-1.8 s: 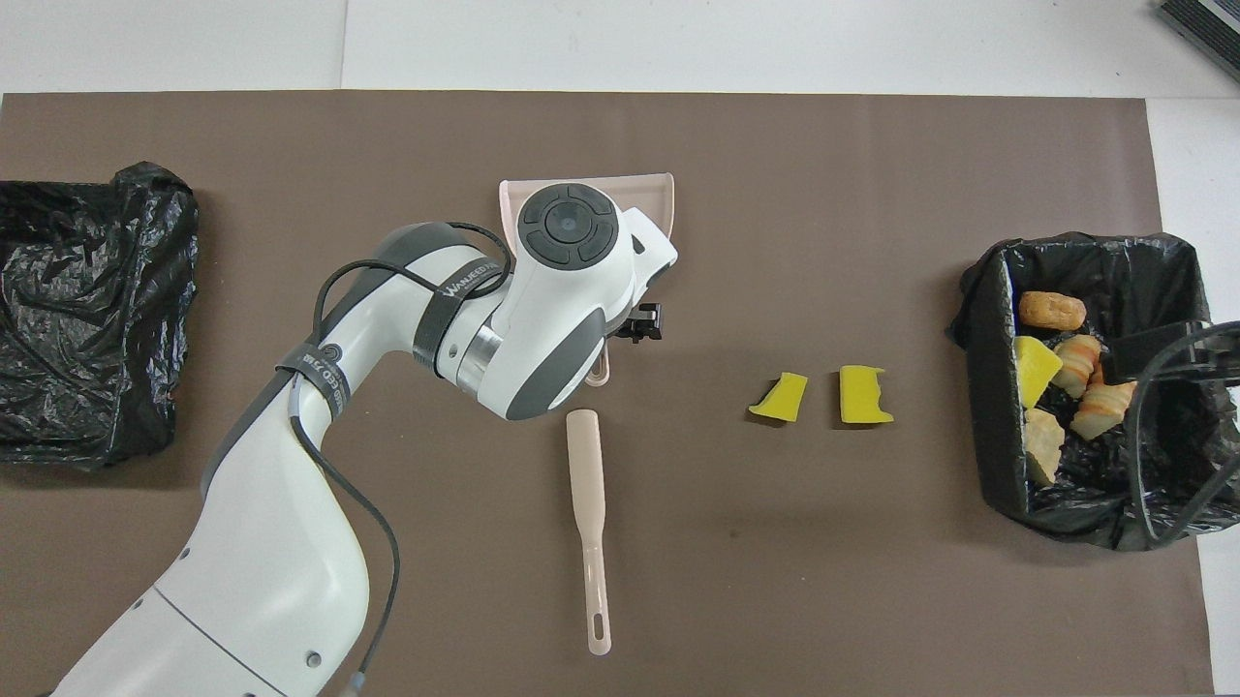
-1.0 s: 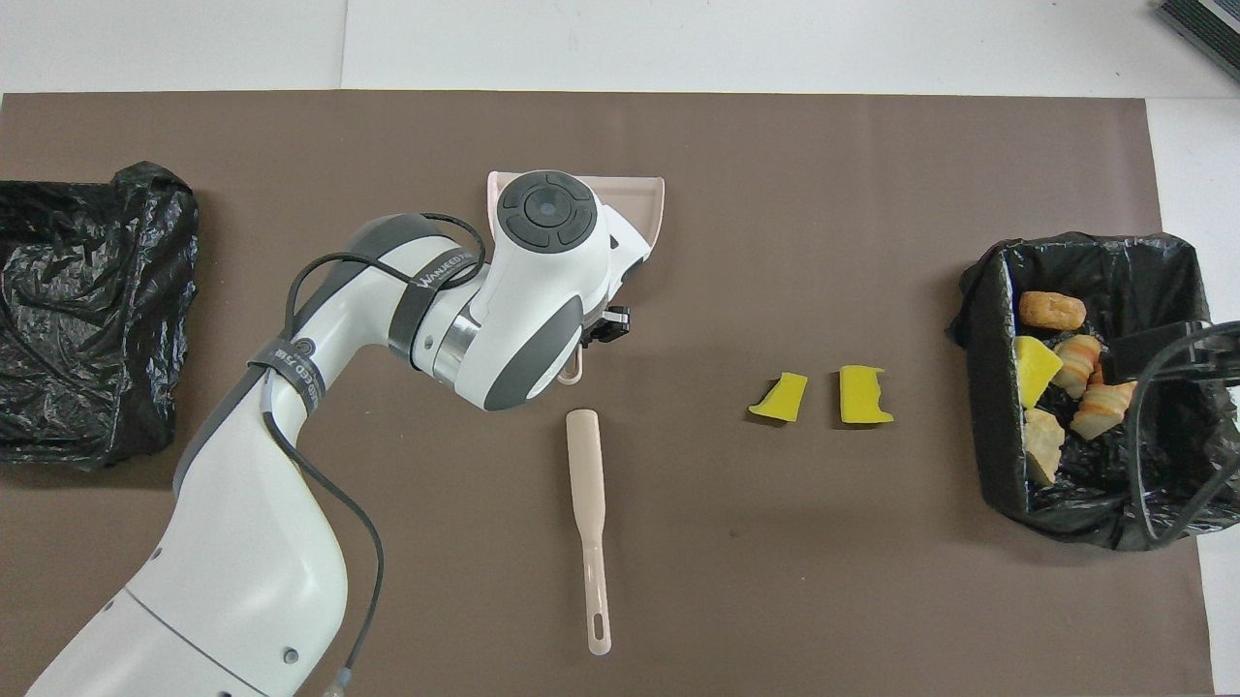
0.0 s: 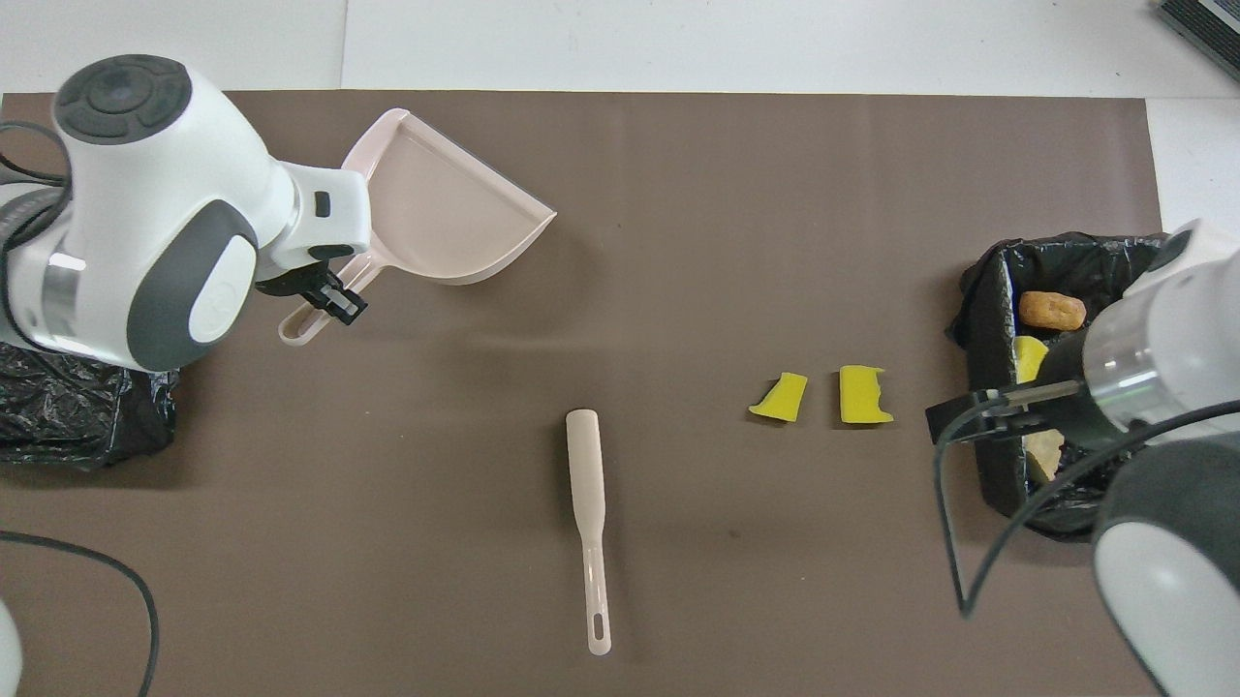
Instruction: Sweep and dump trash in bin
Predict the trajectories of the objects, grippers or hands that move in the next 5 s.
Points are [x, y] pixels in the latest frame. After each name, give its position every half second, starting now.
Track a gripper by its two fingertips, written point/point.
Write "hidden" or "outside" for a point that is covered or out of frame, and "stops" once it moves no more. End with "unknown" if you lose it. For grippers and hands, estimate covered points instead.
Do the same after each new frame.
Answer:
pale pink dustpan: [426, 217] [349, 240] [301, 280] [310, 311] [323, 332] [339, 358] [375, 380] [427, 395] [446, 400] stops
beige hand brush: [589, 525] [589, 525] [589, 525] [589, 525] [589, 525] [594, 525] [646, 499] [764, 434] [877, 412] [920, 432] [881, 461]
notched yellow-green sponge piece: [862, 395] [862, 395] [862, 395] [862, 395] [862, 395] [862, 395] [862, 395] [862, 395] [862, 395] [861, 395] [833, 389]
robot's left gripper: [346, 309]/[325, 293] [221, 327]/[206, 306] [175, 351]/[165, 328] [186, 372]/[180, 347] [200, 378]/[196, 352] [218, 410]/[214, 385] [271, 423]/[268, 397] [316, 431]/[313, 406] [337, 435]/[332, 411] stops
robot's right gripper: [1048, 413]/[947, 428] [812, 483]/[719, 491] [674, 559]/[588, 560] [622, 590]/[549, 588] [626, 590]/[567, 588] [616, 589]/[584, 588] [622, 582]/[600, 580] [769, 502]/[745, 499] [891, 473]/[868, 469] [937, 514]/[914, 514] [823, 524]/[801, 524]

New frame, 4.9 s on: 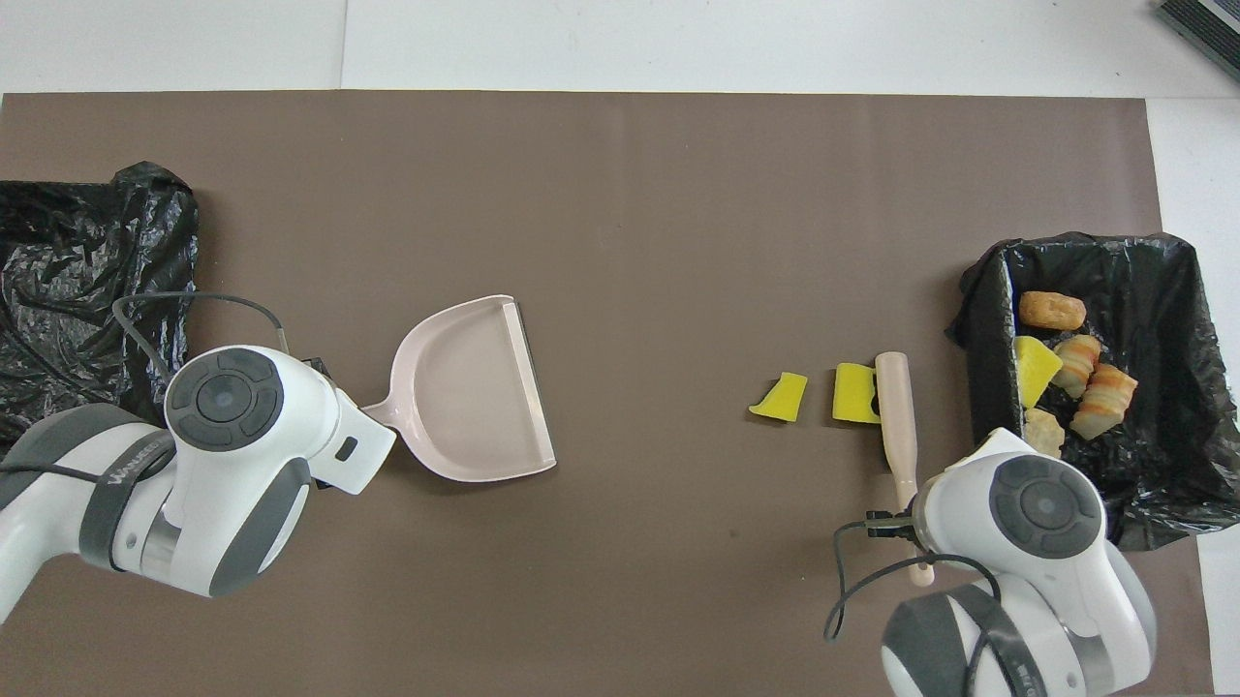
pale pink dustpan: [449, 393] [449, 392] [449, 390] [449, 389] [448, 389] [446, 387] [420, 366] [384, 339] [392, 350] [425, 395] [430, 422]
beige hand brush: [903, 465] [786, 443] [771, 419] [787, 409] [702, 426] [538, 459] [568, 446] [622, 435] [609, 437] [547, 436] [636, 462]
small yellow sponge wedge: [781, 399] [685, 372] [643, 360] [643, 360] [600, 369] [442, 401] [417, 379] [378, 351] [387, 362] [422, 407] [426, 430]
notched yellow-green sponge piece: [856, 393] [734, 373] [689, 365] [696, 366] [650, 375] [485, 406] [523, 402] [612, 404] [578, 400] [581, 413] [582, 421]
robot's left gripper: [339, 436]/[334, 411] [339, 436]/[333, 412] [339, 436]/[333, 412] [339, 436]/[332, 412] [339, 436]/[332, 412] [338, 437]/[331, 413] [326, 435]/[316, 413] [281, 418]/[267, 397] [297, 443]/[288, 421] [335, 472]/[329, 448] [316, 462]/[312, 437]
robot's right gripper: [845, 527]/[823, 528] [751, 494]/[729, 494] [815, 466]/[792, 467] [808, 467]/[786, 468] [709, 482]/[690, 487] [567, 524]/[547, 529] [593, 509]/[571, 513] [646, 504]/[623, 508] [633, 491]/[609, 494] [541, 509]/[517, 513] [664, 522]/[642, 526]

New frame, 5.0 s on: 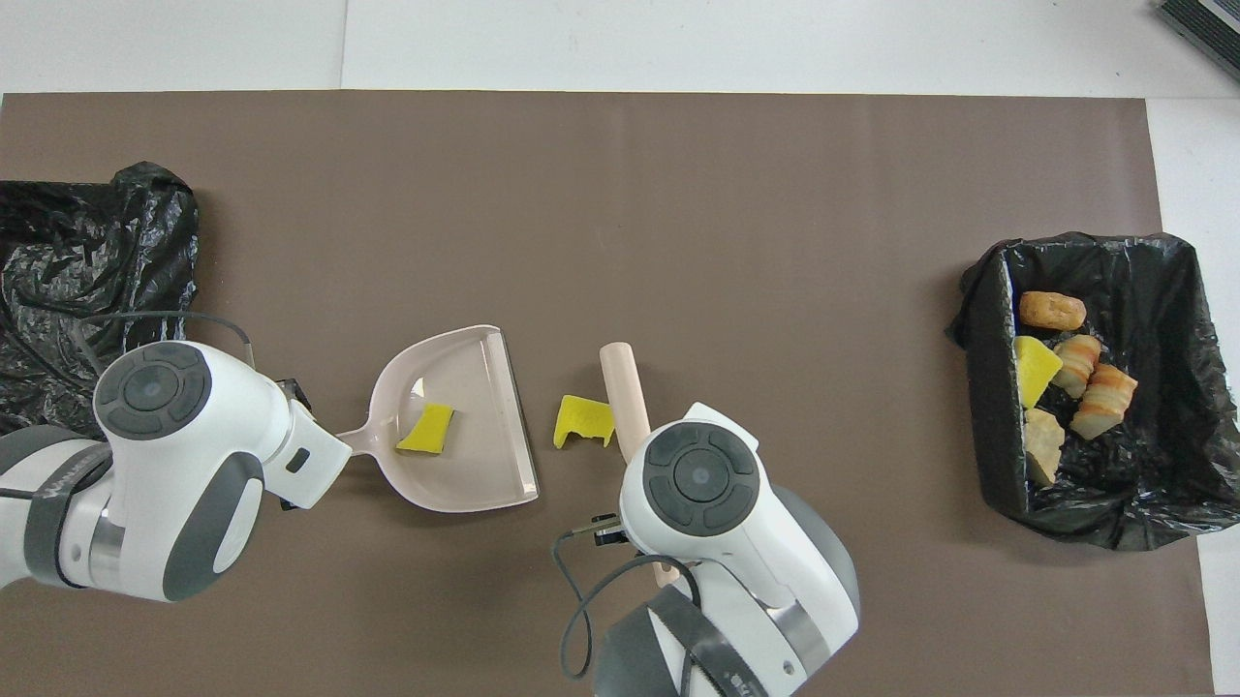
pale pink dustpan: [430, 422] [430, 422] [429, 422] [420, 417] [409, 405] [403, 397] [407, 399] [409, 401] [421, 408] [418, 410] [407, 400]
beige hand brush: [637, 461] [612, 488] [563, 498] [499, 497] [469, 484] [461, 474] [563, 471] [595, 465] [563, 459] [509, 462] [532, 491]
small yellow sponge wedge: [426, 430] [426, 428] [425, 428] [416, 424] [406, 414] [399, 407] [403, 408] [407, 410] [419, 419] [403, 406] [384, 391]
notched yellow-green sponge piece: [583, 420] [561, 428] [538, 426] [494, 420] [489, 402] [500, 387] [503, 387] [506, 389] [504, 400] [457, 401] [441, 397]
robot's left gripper: [316, 462]/[312, 437] [316, 460]/[312, 435] [313, 460]/[310, 435] [302, 457]/[298, 433] [303, 458]/[298, 434] [293, 456]/[285, 433] [297, 458]/[289, 435] [307, 462]/[301, 438] [310, 466]/[304, 442] [306, 463]/[300, 439] [295, 455]/[287, 432]
robot's right gripper: [659, 521]/[636, 526] [663, 549]/[641, 553] [550, 567]/[528, 566] [502, 563]/[480, 559] [449, 550]/[427, 540] [435, 581]/[412, 572] [568, 545]/[544, 543] [620, 516]/[600, 523] [529, 537]/[507, 543] [524, 542]/[501, 546] [570, 578]/[546, 579]

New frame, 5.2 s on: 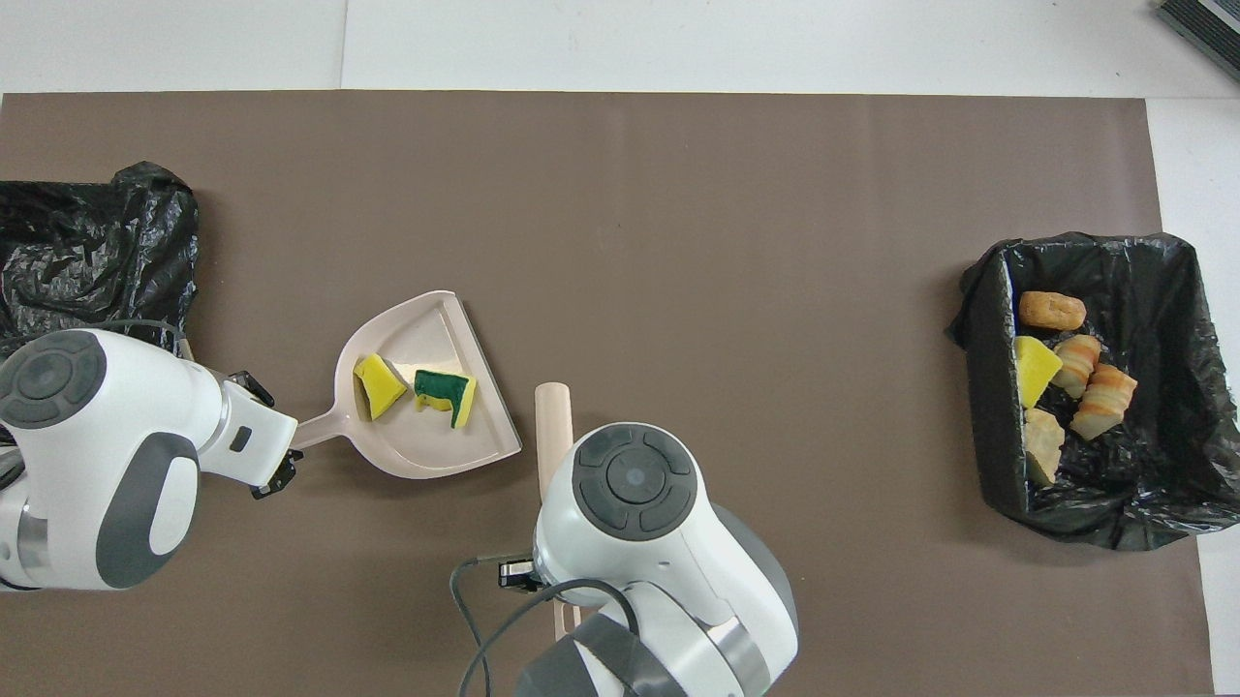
pale pink dustpan: [401, 393] [343, 364] [177, 320] [18, 313] [3, 316] [2, 282] [1, 244] [3, 245] [2, 223] hidden [41, 213]
beige hand brush: [560, 509] [562, 548] [528, 592] stops
small yellow sponge wedge: [378, 385] [320, 356] [156, 311] [6, 285] hidden hidden hidden [30, 255] [32, 247] [19, 252] hidden
notched yellow-green sponge piece: [444, 395] [388, 364] [230, 328] [53, 331] [0, 341] hidden [10, 297] [37, 300] stops
robot's left gripper: [279, 441]/[270, 418] [105, 409]/[96, 382] outside outside outside outside outside outside outside outside outside
robot's right gripper: [591, 588]/[566, 589] [556, 662]/[532, 663] [538, 663]/[516, 664] [559, 642]/[490, 647] [632, 552]/[542, 565] [797, 412]/[705, 443] [992, 323]/[896, 342] [1128, 304]/[1028, 303] [1217, 324]/[1106, 319] [1199, 335]/[1092, 334] [1199, 335]/[1092, 334]

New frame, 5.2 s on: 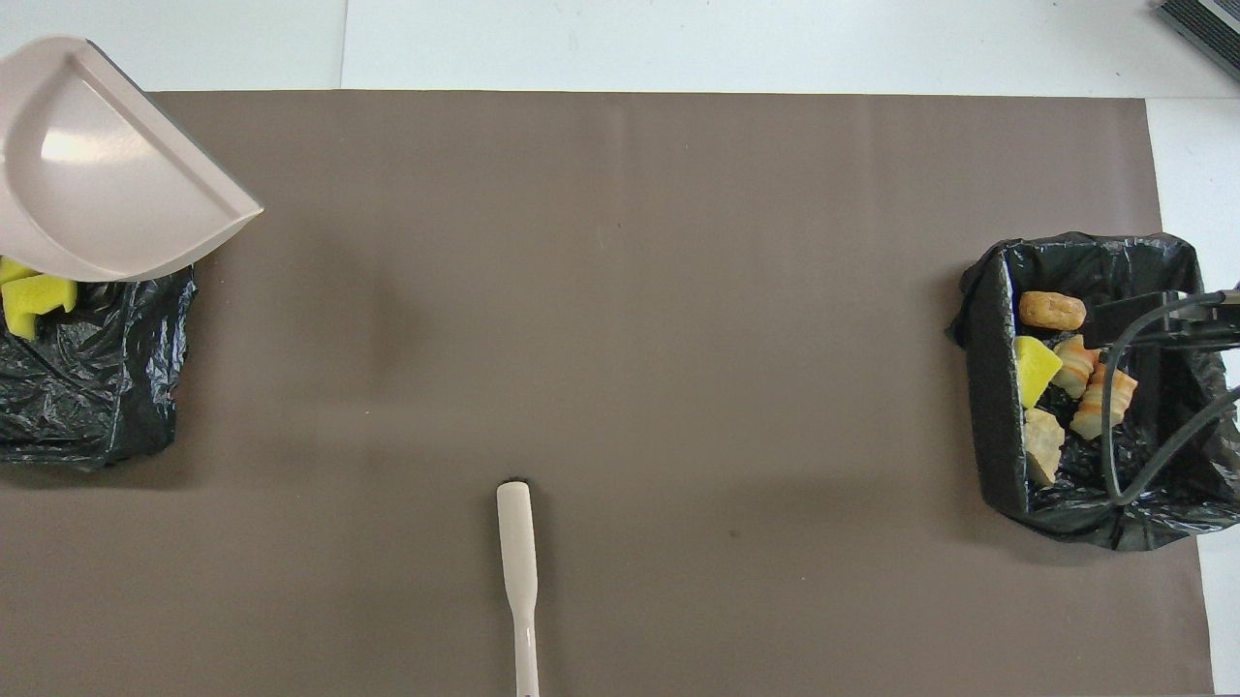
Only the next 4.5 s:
pale pink dustpan: [91, 178] [279, 200] [448, 230] [538, 264] [547, 283] stops
robot's left gripper: outside [215, 330]/[184, 319] [450, 333]/[422, 329] [533, 369]/[509, 366] [543, 384]/[520, 382] [547, 370]/[477, 367] [396, 335]/[316, 336] [255, 366]/[162, 367] [134, 376]/[21, 380] [131, 360]/[16, 360]

